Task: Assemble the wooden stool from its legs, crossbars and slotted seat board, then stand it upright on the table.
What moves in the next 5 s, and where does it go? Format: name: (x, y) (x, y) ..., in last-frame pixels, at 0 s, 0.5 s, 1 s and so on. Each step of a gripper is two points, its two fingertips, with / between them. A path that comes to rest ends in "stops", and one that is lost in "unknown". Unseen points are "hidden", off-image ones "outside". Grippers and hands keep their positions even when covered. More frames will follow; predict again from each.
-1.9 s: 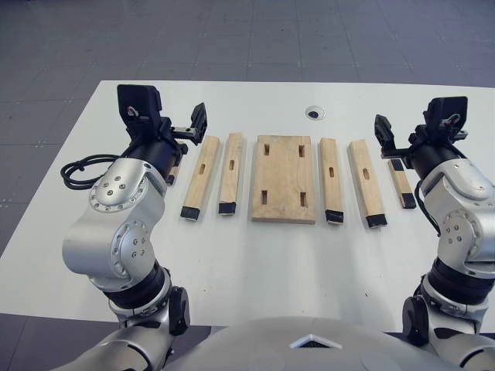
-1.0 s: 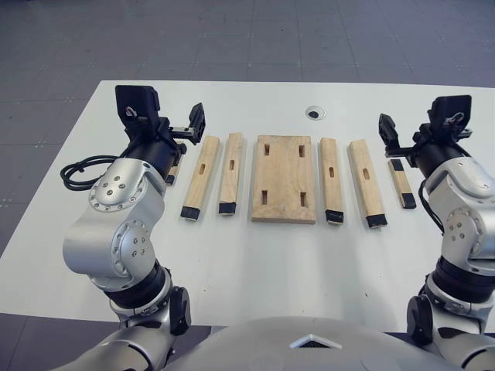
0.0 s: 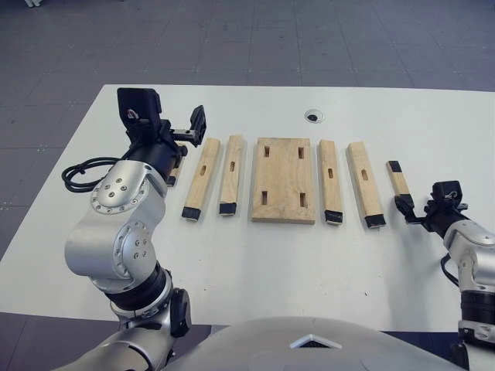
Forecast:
short wooden crossbar with black ends: (401, 183) (400, 183) (399, 183) (398, 182) (374, 73) (306, 50) (266, 58) (257, 68) (255, 66) (259, 71) (248, 76)
left gripper: (144, 107)/(203, 105) (145, 106)/(203, 105) (146, 106)/(204, 105) (146, 105)/(204, 104) (185, 75)/(222, 68) (236, 57)/(259, 35) (254, 54)/(272, 26) (250, 55)/(264, 31) (247, 52)/(258, 36) (251, 56)/(259, 45) (238, 60)/(247, 52)
right gripper: (396, 196)/(436, 195) (396, 196)/(426, 194) (396, 195)/(416, 193) (395, 193)/(408, 191) (370, 95)/(387, 90) (306, 77)/(324, 68) (272, 87)/(289, 77) (266, 97)/(282, 87) (264, 97)/(281, 86) (268, 101)/(284, 88) (265, 126)/(286, 101)

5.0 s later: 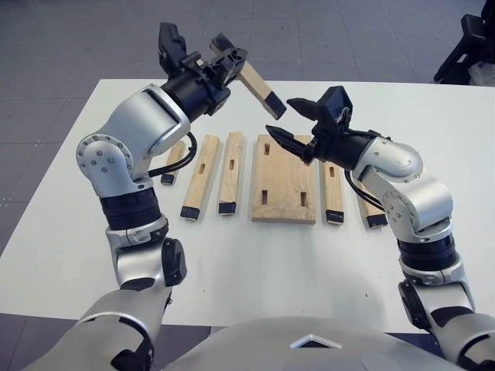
short wooden crossbar with black ends: (248, 76) (186, 117) (189, 144) (190, 145) (188, 144) (183, 132) (183, 148) (181, 150) (183, 151) (184, 152) (187, 153)
left gripper: (238, 60)/(247, 52) (181, 105)/(189, 102) (184, 131)/(192, 128) (185, 132)/(192, 130) (182, 130)/(189, 128) (178, 118)/(186, 116) (177, 134)/(184, 131) (175, 136)/(182, 134) (177, 138)/(184, 136) (179, 140)/(186, 138) (182, 141)/(189, 139)
right gripper: (265, 126)/(286, 101) (311, 106)/(363, 94) (327, 105)/(382, 103) (325, 105)/(380, 102) stops

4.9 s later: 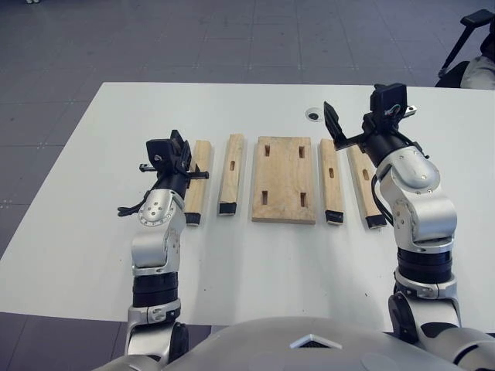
short wooden crossbar with black ends: (186, 153) (193, 152) (196, 151) (196, 151) (198, 154) (207, 167) (215, 181) (220, 189) stops
slotted wooden leg with black end: (198, 182) (205, 181) (207, 181) (207, 181) (208, 180) (209, 179) stops
left gripper: (180, 141)/(187, 140) (187, 139)/(195, 138) (178, 122)/(201, 120) (162, 94)/(205, 92) (164, 74)/(205, 72) (169, 90)/(208, 87) (174, 105)/(210, 102) (185, 143)/(219, 141) (190, 167)/(224, 165) (200, 180)/(230, 179) (210, 182)/(227, 182)
right gripper: (324, 101)/(379, 98) (325, 101)/(380, 98) (325, 100)/(380, 97) (326, 99)/(381, 96) (326, 99)/(380, 96) (325, 101)/(380, 98) (324, 104)/(379, 101) (318, 108)/(372, 104) (319, 110)/(373, 107) stops

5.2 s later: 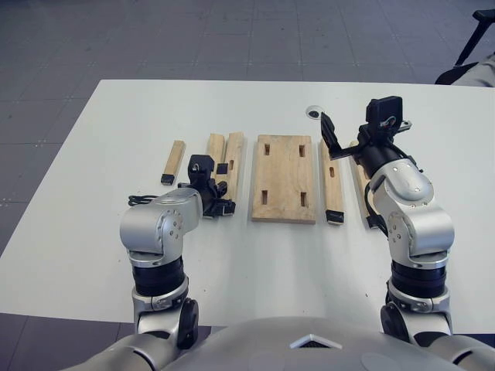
short wooden crossbar with black ends: (221, 189) (227, 143) (265, 121) (279, 115) (284, 113) (285, 113) (280, 114) (274, 121) (263, 144) (264, 162) (233, 140)
left gripper: (213, 183)/(225, 183) (221, 138)/(232, 137) (258, 114)/(273, 118) (273, 107)/(289, 114) (277, 107)/(293, 115) (274, 107)/(295, 113) (266, 88)/(280, 79) (271, 102)/(285, 95) (269, 133)/(281, 132) (272, 153)/(284, 155) (239, 133)/(249, 132)
right gripper: (322, 112)/(375, 110) (298, 58)/(336, 67) (277, 70)/(291, 85) (278, 74)/(287, 87) (284, 73)/(290, 82) (286, 74)/(292, 83) (277, 70)/(283, 80) (270, 76)/(276, 85) (252, 101)/(258, 108) (244, 121)/(256, 127) (286, 82)/(298, 93)

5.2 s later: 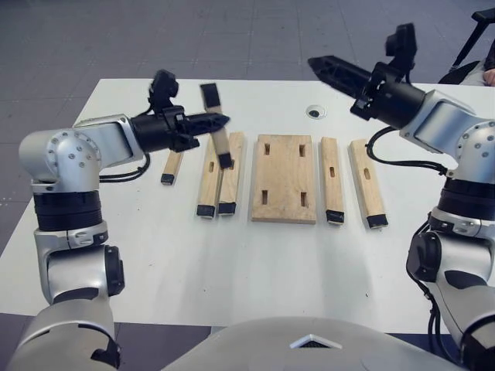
short wooden crossbar with black ends: (217, 127) (179, 128) (195, 141) (198, 143) (193, 149) (191, 156) stops
slotted wooden leg with black end: (211, 175) (211, 175) (211, 175) (211, 174) (206, 178) stops
left gripper: (222, 121)/(230, 119) (176, 121)/(185, 119) (192, 132)/(200, 131) (195, 134)/(203, 132) (190, 140)/(197, 138) (187, 146)/(195, 145) (187, 148)/(197, 147) (188, 149)/(201, 148) (168, 115)/(195, 114) (156, 82)/(188, 79) (156, 92)/(189, 90)
right gripper: (308, 61)/(319, 75) (327, 65)/(366, 64) (320, 78)/(358, 76) (318, 78)/(356, 77) (317, 78)/(355, 76) (317, 74)/(355, 73) (317, 73)/(355, 71) (317, 73)/(356, 71) (319, 73)/(358, 71) (320, 74)/(360, 72) (322, 76)/(362, 75)

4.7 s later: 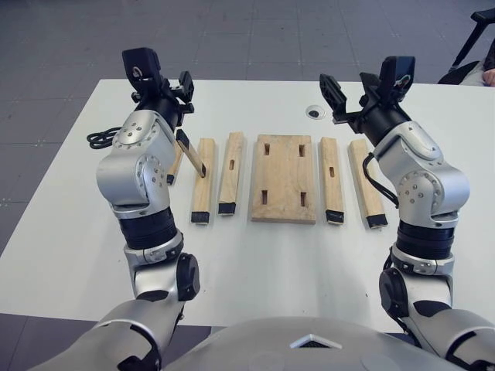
short wooden crossbar with black ends: (192, 154) (193, 154) (194, 155) (196, 155) (191, 150) (187, 145) (183, 139) hidden hidden hidden (342, 3)
slotted wooden leg with black end: (203, 181) (204, 180) (205, 180) (206, 179) (205, 173) (204, 167) (203, 161) (246, 112) (289, 62) (330, 26) (361, 38)
left gripper: (155, 74)/(187, 71) (157, 105)/(189, 102) (159, 135)/(192, 133) (161, 165)/(194, 164) (172, 172)/(199, 171) (183, 178)/(203, 177) (193, 185)/(207, 184) (235, 144)/(250, 136) (276, 103)/(292, 89) (302, 77)/(319, 63) (267, 112)/(287, 123)
right gripper: (320, 74)/(360, 73) (324, 78)/(364, 77) (327, 81)/(367, 81) (330, 84)/(370, 86) (336, 73)/(375, 77) (342, 61)/(379, 68) (347, 49)/(384, 60) (337, 32)/(354, 40) (327, 14)/(324, 20) (321, 4)/(304, 8) (335, 26)/(326, 30)

